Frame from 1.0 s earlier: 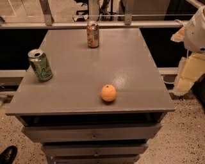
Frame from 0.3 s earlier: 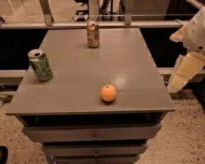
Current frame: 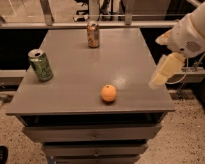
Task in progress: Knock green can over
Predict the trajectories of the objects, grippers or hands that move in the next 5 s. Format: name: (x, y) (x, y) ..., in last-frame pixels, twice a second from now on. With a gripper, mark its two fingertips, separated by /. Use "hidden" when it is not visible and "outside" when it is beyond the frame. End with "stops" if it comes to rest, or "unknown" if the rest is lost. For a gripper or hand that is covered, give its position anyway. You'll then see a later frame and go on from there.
green soda can: (40, 65) (40, 65) (40, 65) (40, 65) (40, 65) (40, 65) (40, 65) (40, 65) (37, 65) (41, 64) (49, 59)
robot gripper: (152, 86)/(156, 41) (118, 79)/(126, 39) (87, 75)/(99, 38) (82, 76)/(95, 39) (66, 79)/(82, 44) (47, 81)/(63, 48) (30, 82)/(47, 50) (24, 82)/(38, 52) (23, 80)/(34, 56) (31, 74)/(38, 57) (42, 68)/(47, 53)

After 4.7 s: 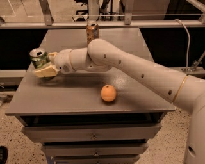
green soda can: (43, 64) (52, 57) (62, 50) (72, 47) (78, 57) (82, 66) (82, 69) (81, 71) stops
robot gripper: (34, 72)/(40, 58) (45, 66)/(50, 51) (57, 59)/(60, 45) (69, 57)/(71, 42) (78, 67)/(78, 50) (83, 77)/(82, 58) (82, 80)/(81, 61) (82, 83)/(80, 62) (83, 88)/(78, 60) (84, 89)/(78, 57) (87, 85)/(83, 53)

